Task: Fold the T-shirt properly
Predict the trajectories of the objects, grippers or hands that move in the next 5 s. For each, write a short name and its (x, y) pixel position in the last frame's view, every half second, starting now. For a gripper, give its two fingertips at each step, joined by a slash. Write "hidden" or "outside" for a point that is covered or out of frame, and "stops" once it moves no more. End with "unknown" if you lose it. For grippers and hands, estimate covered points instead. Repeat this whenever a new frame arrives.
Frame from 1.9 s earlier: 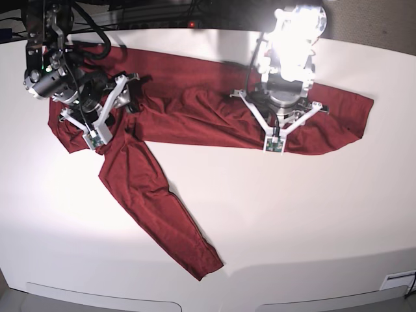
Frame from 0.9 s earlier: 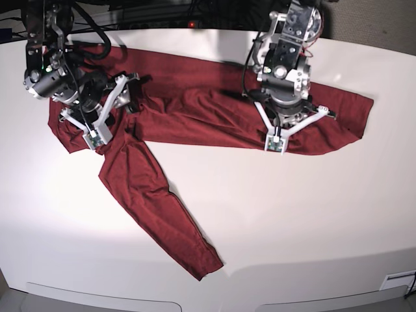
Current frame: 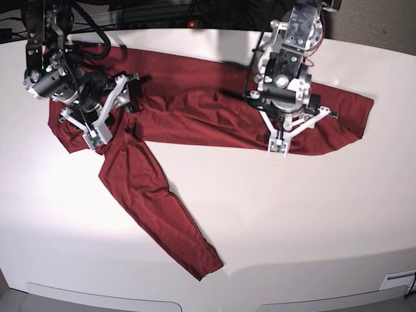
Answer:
dark red long-sleeved T-shirt: (187, 129) (187, 129) (194, 131) (196, 132) (199, 133) (202, 134) (204, 134) (205, 133) (201, 132) stops
robot's left gripper: (296, 121)/(282, 117) (290, 115)/(289, 114) (321, 188)/(319, 187) (286, 205)/(285, 204) (320, 210)/(319, 209) (293, 222)/(292, 221) (305, 243)/(305, 242) (342, 210)/(341, 210) (360, 181)/(359, 180) (360, 160)/(360, 159) (370, 164)/(361, 152)
robot's right gripper: (138, 114)/(118, 127) (138, 114)/(117, 127) (138, 114)/(117, 127) (138, 114)/(118, 127) (138, 112)/(117, 125) (139, 113)/(119, 125) (141, 112)/(121, 124) (149, 111)/(128, 123) stops

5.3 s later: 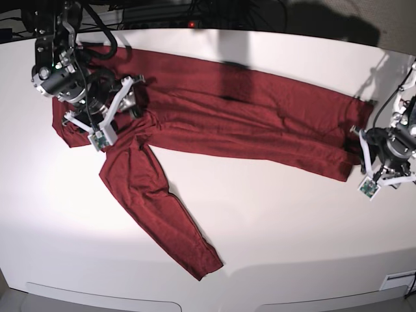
dark red long-sleeved T-shirt: (198, 131) (198, 132) (198, 133) (198, 134) (198, 132) (195, 132) (184, 134) (172, 133) (163, 132) stops
robot's left gripper: (371, 180)/(360, 170) (310, 175)/(297, 167) (336, 146)/(324, 140) (344, 135)/(332, 129) (345, 138)/(332, 132) (345, 168)/(332, 163) (349, 187)/(336, 182) (348, 193)/(335, 188) (347, 197)/(334, 192) (262, 252)/(247, 246) (206, 255)/(193, 249)
robot's right gripper: (143, 120)/(122, 133) (145, 110)/(126, 119) (120, 123)/(102, 132) (111, 105)/(95, 114) (110, 106)/(93, 115) (110, 105)/(93, 115) (91, 113)/(74, 121) (68, 108)/(52, 116) (75, 134)/(59, 142) (101, 163)/(85, 169) (135, 167)/(118, 174)

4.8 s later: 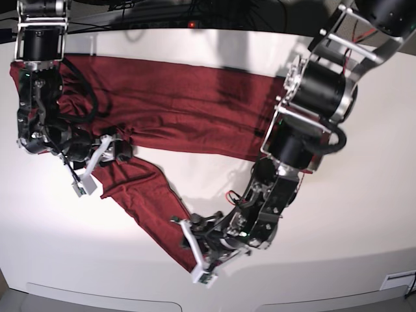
dark red long-sleeved T-shirt: (162, 132) (162, 132) (162, 132) (162, 131) (162, 128) (163, 125) stops
robot's left gripper: (196, 247)/(184, 241) (217, 245)/(205, 238) (247, 239)/(235, 234) (250, 239)/(238, 234) (262, 241)/(250, 236) (253, 241)/(241, 237) (233, 236)/(220, 230) (260, 256)/(247, 249) (277, 259)/(264, 254) (278, 257)/(265, 252) (285, 248)/(273, 244)
robot's right gripper: (132, 160)/(115, 168) (145, 210)/(126, 217) (159, 236)/(140, 236) (195, 210)/(177, 212) (242, 164)/(226, 174) (241, 131)/(227, 143) (241, 131)/(228, 143) (220, 192)/(203, 202) (243, 211)/(223, 220) (261, 200)/(243, 207) (255, 202)/(237, 208)

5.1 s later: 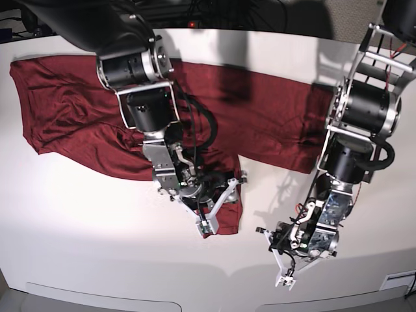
robot's left gripper: (290, 249)/(277, 245) (288, 248)/(275, 244) (287, 247)/(274, 243) (281, 213)/(269, 209) (277, 210)/(258, 205) (266, 201)/(247, 197) (261, 200)/(260, 199) (262, 199)/(261, 199) (265, 200)/(264, 199) (266, 218)/(265, 217) (282, 240)/(280, 240)
robot's right gripper: (256, 199)/(239, 205) (289, 163)/(276, 176) (286, 201)/(272, 216) (176, 226)/(159, 232) (128, 209)/(113, 215) (136, 201)/(120, 207) (157, 174)/(141, 182) (137, 175)/(121, 181) (126, 176)/(125, 177) (121, 207)/(120, 207) (112, 209)/(112, 209)

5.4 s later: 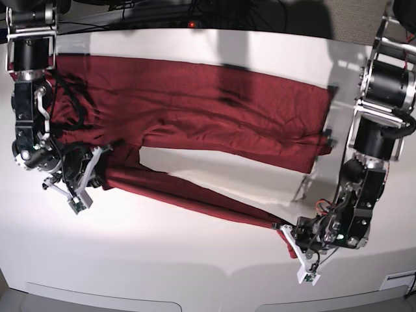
dark red long-sleeved T-shirt: (167, 122) (168, 119) (167, 116) (166, 112) (166, 110) (166, 110) (166, 110) (166, 110) (175, 128) (204, 140) (218, 143)
robot's left gripper: (295, 240)/(294, 240) (321, 213)/(320, 212) (321, 179)/(320, 178) (327, 155)/(325, 155) (310, 143)/(309, 142) (316, 139)/(310, 135) (316, 150)/(309, 146) (276, 148)/(269, 145) (282, 144)/(276, 142) (331, 147)/(324, 146) (343, 152)/(336, 152)
robot's right gripper: (107, 185)/(106, 185) (99, 177)/(99, 177) (103, 140)/(102, 140) (100, 122)/(99, 123) (97, 108)/(96, 109) (96, 102)/(91, 106) (102, 102)/(86, 118) (114, 126)/(96, 134) (124, 142)/(108, 142) (154, 169)/(137, 171) (163, 176)/(146, 180)

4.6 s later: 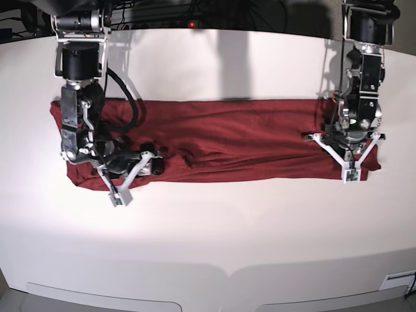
robot's left gripper: (338, 146)/(331, 146) (343, 155)/(337, 155) (346, 173)/(340, 173) (359, 203)/(348, 202) (383, 197)/(354, 194) (375, 198)/(346, 195) (404, 172)/(380, 168) (387, 155)/(375, 159) (387, 152)/(371, 156) (365, 140)/(352, 144) (372, 146)/(359, 152)
robot's right gripper: (160, 169)/(143, 173) (161, 182)/(145, 186) (162, 195)/(145, 199) (162, 192)/(145, 196) (169, 197)/(153, 204) (180, 147)/(161, 163) (188, 82)/(169, 103) (193, 72)/(174, 94) stops

